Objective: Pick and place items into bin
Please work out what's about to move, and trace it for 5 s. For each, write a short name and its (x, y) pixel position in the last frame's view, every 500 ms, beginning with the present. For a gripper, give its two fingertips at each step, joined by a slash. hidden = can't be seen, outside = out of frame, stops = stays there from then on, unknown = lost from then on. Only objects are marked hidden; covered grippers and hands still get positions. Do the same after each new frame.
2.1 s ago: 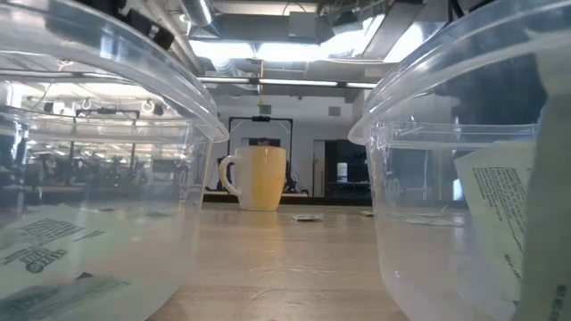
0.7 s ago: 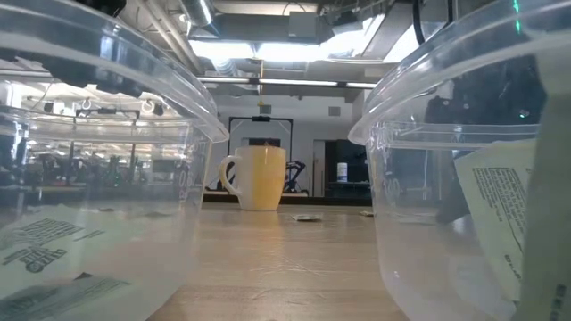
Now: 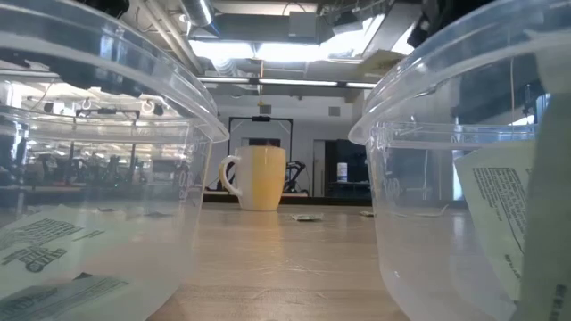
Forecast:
pale green sauce packet: (384, 63) (452, 131) (486, 171) (507, 102) (482, 290) (483, 293) stops
left gripper: outside outside outside outside outside outside (10, 187)/(49, 182) (16, 206)/(51, 201) (21, 212)/(48, 209) (24, 212)/(44, 210) (27, 211)/(40, 210)
right gripper: (409, 64)/(407, 55) (494, 117)/(492, 108) (534, 150)/(531, 141) (540, 87)/(535, 78) (522, 103)/(491, 76) (462, 90)/(435, 68) (411, 86)/(388, 69) (394, 115)/(372, 99) (388, 126)/(367, 111) stops

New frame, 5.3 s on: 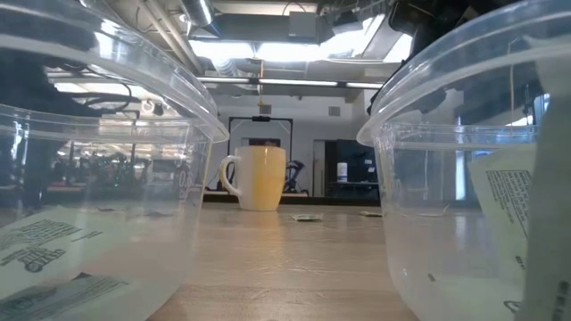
pale green sauce packet: (43, 211) (60, 202) (76, 193) (82, 165) (71, 107) (60, 49) (47, 47) (60, 148) (71, 223) stops
left gripper: (29, 210)/(37, 210) (42, 196)/(51, 195) (56, 182)/(65, 180) (62, 150)/(71, 147) (56, 90)/(65, 87) (50, 30)/(59, 26) (42, 24)/(51, 20) (38, 26)/(67, 12) (36, 27)/(80, 4) outside outside
right gripper: (390, 127)/(368, 111) (396, 128)/(375, 112) (402, 129)/(382, 114) (406, 129)/(385, 114) (406, 129)/(385, 114) (406, 129)/(385, 114) (404, 131)/(383, 116) (395, 132)/(372, 116) (368, 121)/(367, 96) (330, 133)/(352, 105) (319, 207)/(315, 192)

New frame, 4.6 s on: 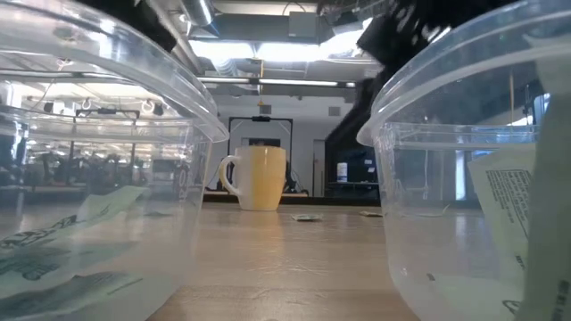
pale green sauce packet: (307, 218) (307, 218) (307, 218) (306, 217) (304, 217) (309, 181) (314, 136) (320, 91) (426, 68) (502, 97) (498, 194)
right gripper: (327, 147)/(344, 125) (318, 222)/(308, 209) (327, 220)/(319, 210) (323, 220)/(316, 211) (319, 220)/(312, 212) (322, 179)/(315, 171) (327, 127)/(320, 120) (331, 75)/(326, 68) (441, 48)/(435, 41) (524, 35)/(513, 26) (530, 33)/(505, 19)

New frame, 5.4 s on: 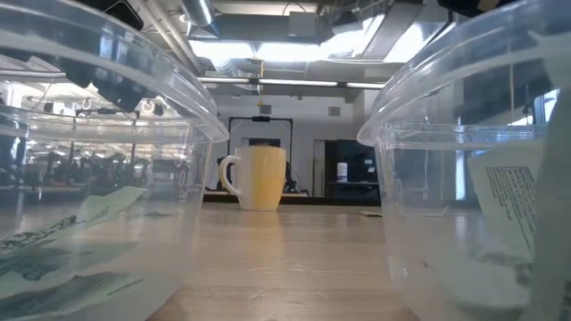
pale green sauce packet: hidden hidden hidden hidden hidden hidden (64, 91) (131, 41) (152, 15) (113, 28) (75, 40)
left gripper: outside outside (89, 198)/(127, 185) (94, 207)/(125, 198) (98, 212)/(120, 207) (101, 211)/(114, 208) (72, 142)/(81, 139) (106, 43)/(115, 39) (125, 9)/(134, 5) (94, 13)/(105, 9) (64, 17)/(75, 12)
right gripper: (535, 31)/(500, 13) outside (428, 45)/(406, 37) (419, 42)/(397, 35) (412, 40)/(391, 34) (411, 40)/(390, 34) (418, 42)/(397, 35) (423, 60)/(403, 50) (432, 79)/(412, 66) (447, 92)/(426, 77) (461, 104)/(439, 87)

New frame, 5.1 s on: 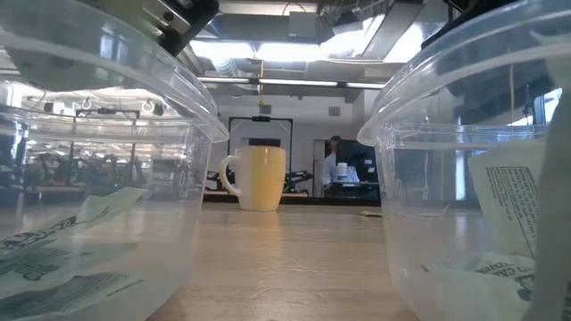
pale green sauce packet: (71, 223) (70, 241) stops
pale green sauce packet: (67, 43) (59, 233) stops
left gripper: (58, 18)/(70, 12) (56, 20)/(114, 11) (103, 9)/(159, 39) outside outside outside outside outside outside outside outside
right gripper: (464, 107)/(442, 89) (490, 124)/(468, 108) (505, 164)/(483, 151) (508, 200)/(485, 187) (504, 218)/(480, 207) (500, 220)/(479, 209) (496, 221)/(478, 212) (493, 221)/(476, 212) (485, 220)/(475, 214) (493, 215)/(484, 209) (495, 215)/(484, 207)

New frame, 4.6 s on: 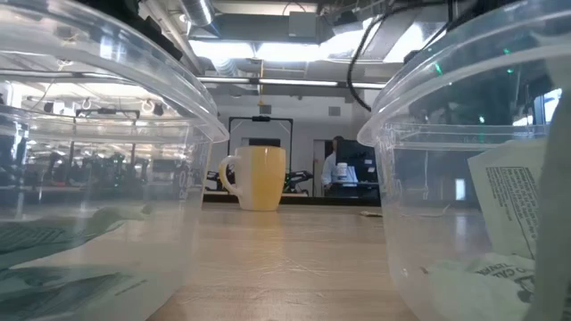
right gripper: (495, 214)/(486, 208) (495, 215)/(483, 207) (495, 215)/(480, 207) (494, 216)/(477, 207) (490, 217)/(477, 210) (485, 219)/(477, 213) (484, 206)/(477, 200) (486, 183)/(478, 177) (482, 127)/(475, 121) outside outside

